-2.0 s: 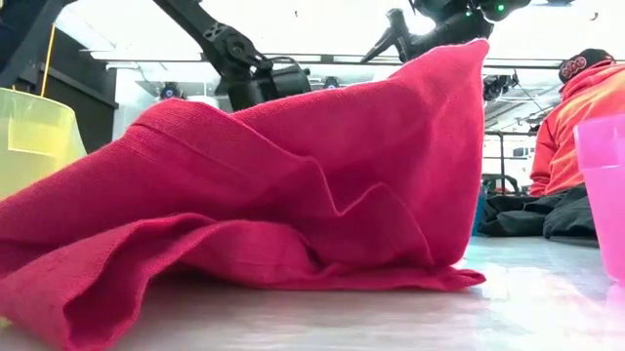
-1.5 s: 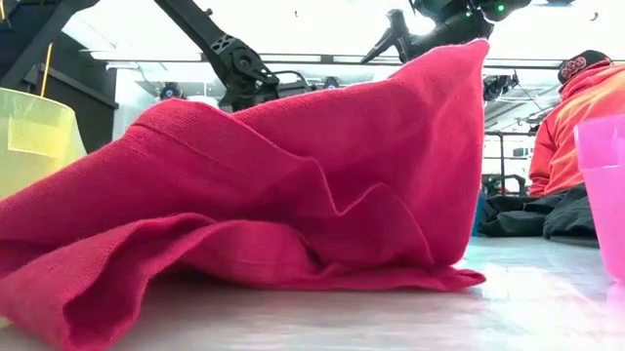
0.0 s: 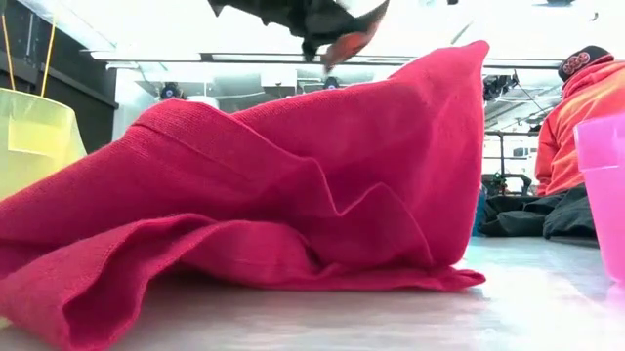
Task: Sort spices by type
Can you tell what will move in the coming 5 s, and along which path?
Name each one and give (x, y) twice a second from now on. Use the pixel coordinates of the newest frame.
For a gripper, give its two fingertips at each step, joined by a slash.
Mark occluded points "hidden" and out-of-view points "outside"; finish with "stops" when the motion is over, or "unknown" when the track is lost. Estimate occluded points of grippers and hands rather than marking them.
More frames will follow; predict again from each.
reddish-brown spice packet: (353, 39) (449, 8) hidden hidden hidden hidden hidden hidden hidden hidden hidden
robot's left gripper: (366, 35)/(366, 35) outside outside outside outside (379, 39)/(379, 31) (281, 48)/(281, 47) (281, 49)/(281, 49) stops
robot's right gripper: outside outside outside outside outside outside/(438, 30) outside/(623, 10) outside outside outside outside

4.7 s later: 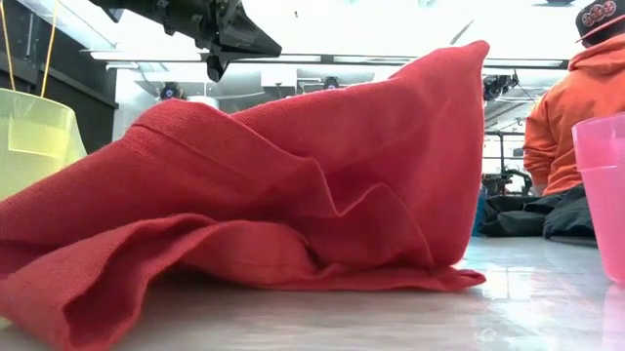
robot's left gripper: (281, 53)/(281, 53) (281, 52)/(281, 52) (279, 56)/(279, 56) (279, 57)/(279, 57) (278, 58)/(278, 58) (277, 60)/(277, 60) (277, 60)/(277, 60) (261, 96)/(261, 96) (255, 225)/(255, 225) (205, 210)/(205, 210) (239, 133)/(239, 133)
robot's right gripper: outside outside outside outside outside outside outside (546, 147)/(546, 147) (487, 79)/(487, 79) (477, 64)/(477, 64) (476, 63)/(476, 63)

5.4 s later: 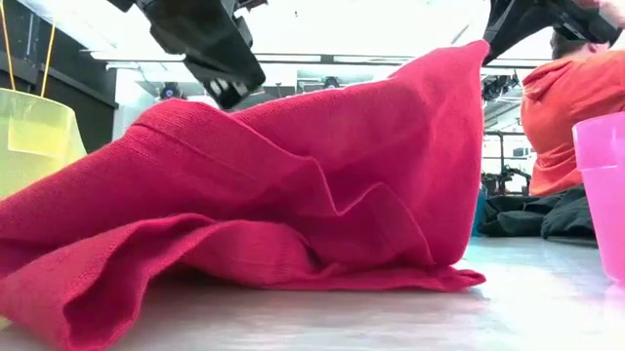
red cloth: (264, 195) (251, 199) (239, 202) (234, 204) stops
robot's left gripper: (258, 86)/(258, 86) (309, 217)/(309, 217) (238, 219)/(238, 219) (211, 185)/(211, 185) (265, 80)/(265, 80) (269, 8)/(269, 8) (269, 12)/(269, 12) stops
robot's right gripper: (477, 64)/(477, 64) (479, 64)/(479, 64) (494, 75)/(494, 75) (536, 103)/(536, 103) (596, 202)/(596, 202) (586, 241)/(586, 241) (548, 249)/(548, 249) (495, 182)/(495, 182) (572, 185)/(572, 185) (602, 213)/(602, 213) (593, 248)/(593, 248)

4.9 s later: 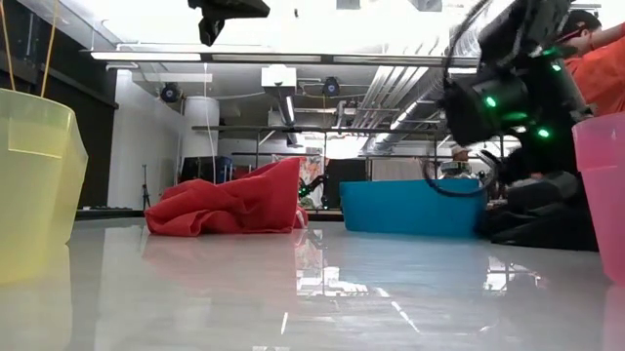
black cloth: (555, 223) (551, 221) (551, 221) (551, 221) (551, 221) (516, 220) (407, 218) (282, 206) (259, 196) (251, 207) (249, 210)
robot's left gripper: (269, 13)/(269, 13) (269, 14)/(269, 14) (268, 15)/(268, 15) (268, 16)/(268, 16) (268, 16)/(268, 16) (268, 16)/(268, 16) (268, 16)/(268, 16) (268, 16)/(268, 16) (268, 17)/(268, 17) (254, 36)/(254, 36) (257, 30)/(257, 30)
robot's right gripper: (618, 251)/(618, 251) (486, 240)/(486, 240) (415, 196)/(415, 196) (560, 157)/(560, 157) (616, 220)/(616, 220) (508, 225)/(508, 225) (466, 247)/(466, 247) (302, 212)/(302, 212) (293, 122)/(293, 122) (359, 92)/(359, 92) (541, 80)/(569, 90)

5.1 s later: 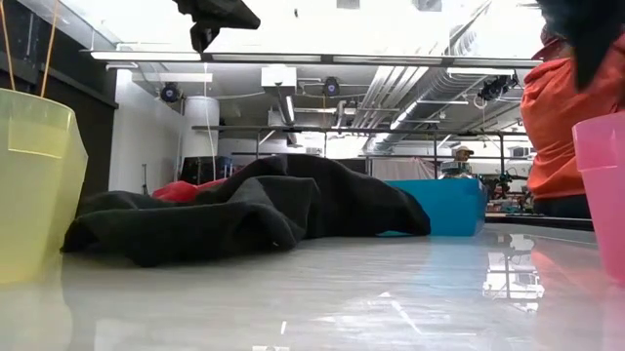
reddish-brown spice packet: hidden hidden hidden (613, 132) (596, 82) hidden hidden hidden hidden hidden hidden
robot's left gripper: (259, 26)/(259, 26) (259, 27)/(259, 27) (259, 27)/(259, 27) (259, 28)/(259, 28) (259, 30)/(259, 30) (259, 31)/(259, 31) (259, 31)/(259, 31) (256, 16)/(256, 16) outside (180, 32)/(180, 32) (174, 68)/(174, 68)
robot's right gripper: (574, 92)/(615, 106) outside outside outside (570, 100)/(572, 101) outside outside outside (551, 5)/(551, 7) outside outside

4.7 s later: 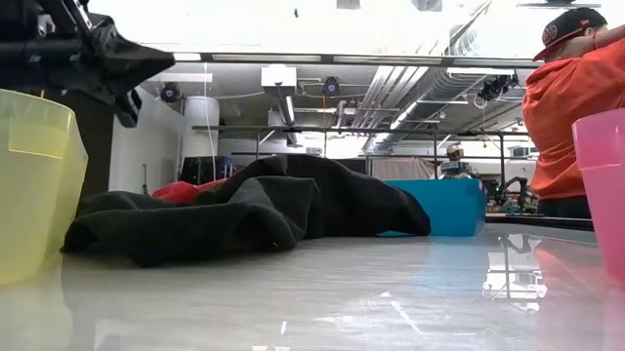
robot's left gripper: (175, 59)/(175, 59) (174, 69)/(174, 69) (174, 70)/(174, 70) (174, 69)/(174, 69) (174, 71)/(174, 71) (158, 56)/(158, 56) (153, 54)/(153, 54) (147, 77)/(147, 77) stops
robot's right gripper: outside (511, 15)/(511, 15) (492, 54)/(492, 54) (488, 111)/(488, 111) (490, 100)/(490, 100) (492, 91)/(492, 91) (490, 96)/(490, 96) stops

